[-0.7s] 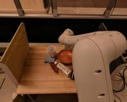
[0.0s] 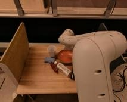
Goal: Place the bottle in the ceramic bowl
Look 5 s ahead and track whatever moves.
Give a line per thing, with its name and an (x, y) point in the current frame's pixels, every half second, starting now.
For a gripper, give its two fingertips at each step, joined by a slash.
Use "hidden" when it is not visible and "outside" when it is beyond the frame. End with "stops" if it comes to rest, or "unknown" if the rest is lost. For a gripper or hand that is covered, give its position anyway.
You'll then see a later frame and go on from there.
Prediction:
robot's right gripper: (65, 50)/(77, 52) (65, 50)/(77, 52) (65, 50)/(77, 52) (64, 50)/(76, 52) (64, 56)/(77, 56) (68, 65)/(82, 62) (65, 65)/(76, 58) (64, 66)/(74, 58) (62, 72)/(72, 63) (61, 75)/(71, 68) (60, 76)/(71, 68)

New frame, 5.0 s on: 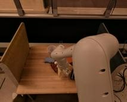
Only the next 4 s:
white labeled plastic bottle: (64, 69) (63, 69) (63, 69) (63, 67) (59, 62) (64, 58) (70, 57) (70, 55) (70, 55)
robot's right gripper: (60, 76)/(71, 68) (60, 76)/(70, 70) (63, 74)/(68, 71) (65, 70)/(66, 70) (62, 65)/(62, 64) (68, 60)/(68, 60) (75, 62)/(75, 61) (73, 57)/(74, 57) (70, 58)/(75, 55)

